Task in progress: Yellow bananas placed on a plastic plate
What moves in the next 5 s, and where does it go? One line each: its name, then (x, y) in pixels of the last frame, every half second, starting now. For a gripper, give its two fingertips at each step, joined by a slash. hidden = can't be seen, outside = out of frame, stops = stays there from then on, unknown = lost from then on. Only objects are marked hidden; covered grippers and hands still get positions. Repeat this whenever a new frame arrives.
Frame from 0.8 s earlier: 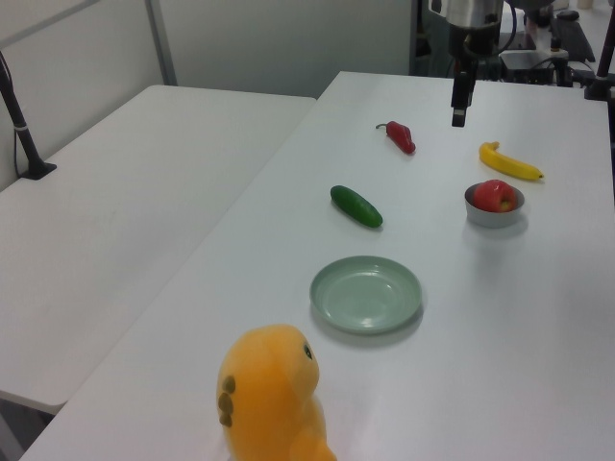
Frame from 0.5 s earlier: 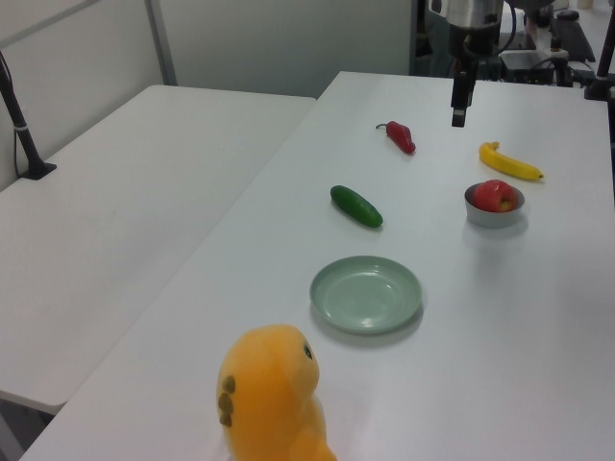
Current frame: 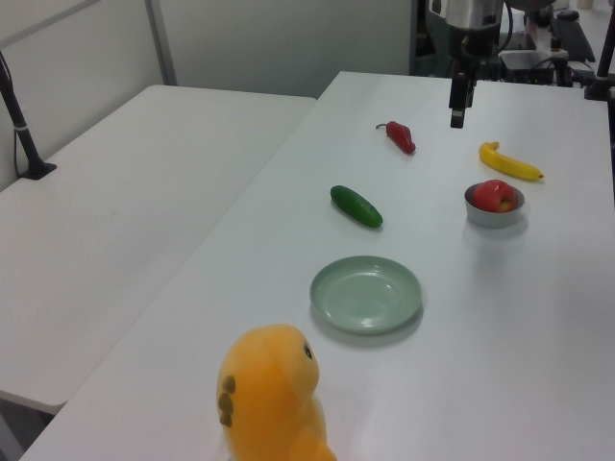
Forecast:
yellow banana: (508, 164) (508, 164) (508, 164) (508, 164) (508, 164) (509, 164) (508, 163) (493, 153) (473, 143) (422, 138) (392, 180)
gripper: (466, 109)/(457, 129) (478, 110)/(465, 128) (510, 101)/(490, 116) (520, 121)/(498, 135) (519, 146)/(497, 163) (513, 163)/(497, 176) (504, 165)/(498, 170) (496, 156)/(490, 161) (467, 146)/(461, 150) (417, 142)/(410, 145) (387, 181)/(380, 185)

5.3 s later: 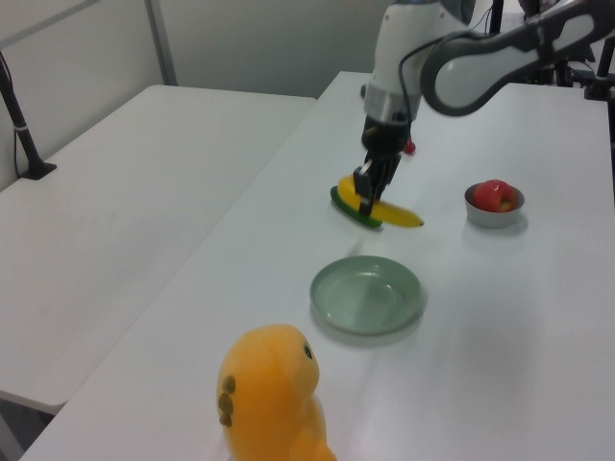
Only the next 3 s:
yellow banana: (376, 206) (351, 263) (360, 291) stops
gripper: (371, 214)/(365, 218) (347, 270)/(341, 276) (353, 260)/(335, 280) (362, 238)/(340, 261) (402, 196)/(384, 221) (438, 146)/(423, 169) (448, 127)/(431, 146)

